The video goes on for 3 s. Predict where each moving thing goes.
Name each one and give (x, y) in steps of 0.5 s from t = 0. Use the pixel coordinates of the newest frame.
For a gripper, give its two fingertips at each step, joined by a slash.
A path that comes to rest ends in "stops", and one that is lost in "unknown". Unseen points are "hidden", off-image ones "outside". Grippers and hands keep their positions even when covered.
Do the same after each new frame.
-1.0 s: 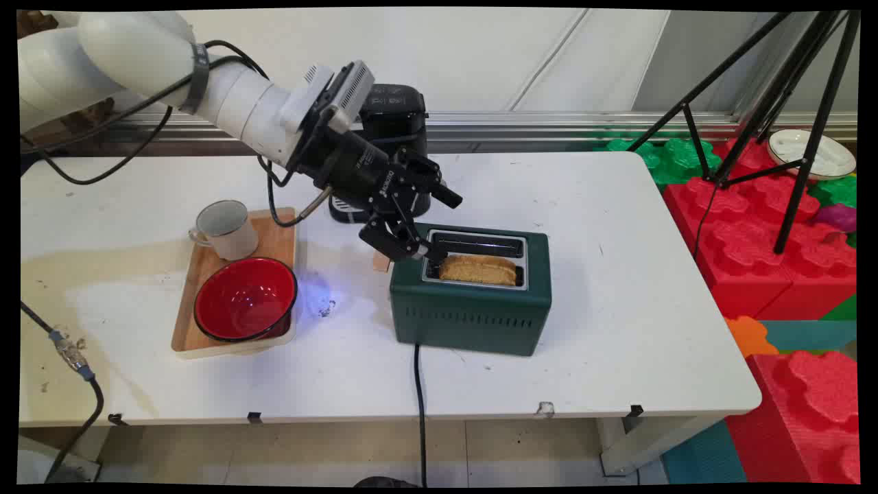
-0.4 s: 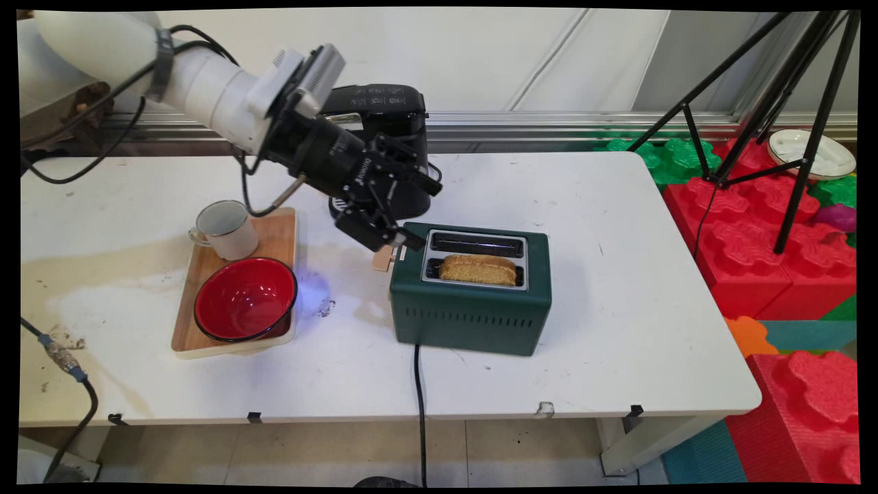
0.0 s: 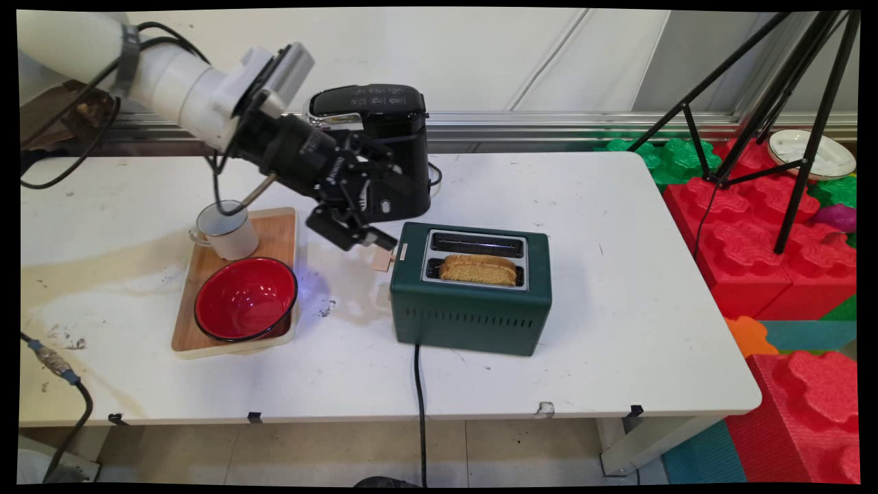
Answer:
black robot gripper: (394, 246)/(409, 188) (364, 253)/(384, 197) (355, 257)/(376, 203) (369, 246)/(378, 221) (376, 247)/(381, 233) (381, 253)/(385, 244) (386, 259)/(390, 254)

